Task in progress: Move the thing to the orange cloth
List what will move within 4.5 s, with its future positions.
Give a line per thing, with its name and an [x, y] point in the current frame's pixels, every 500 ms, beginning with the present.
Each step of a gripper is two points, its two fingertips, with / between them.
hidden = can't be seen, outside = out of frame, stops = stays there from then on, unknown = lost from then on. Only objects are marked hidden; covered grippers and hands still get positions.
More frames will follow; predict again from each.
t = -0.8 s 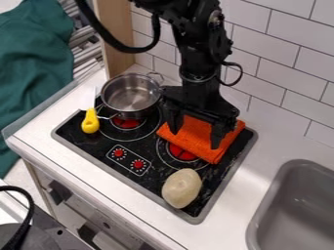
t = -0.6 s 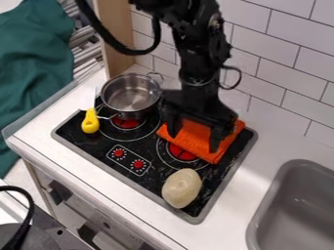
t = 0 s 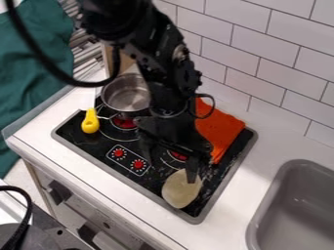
beige potato: [182, 188] [181, 188] [178, 187] [184, 174] [230, 124] [215, 119] [204, 109] stops
black robot gripper: [149, 165]/[191, 183] [147, 179]/[187, 196] [154, 194]/[190, 210] [161, 181]/[199, 195] [208, 128]/[245, 142] [195, 126]/[228, 138] [185, 116]/[218, 125] [181, 107]/[217, 117] [174, 105]/[212, 116] [160, 114]/[201, 126]

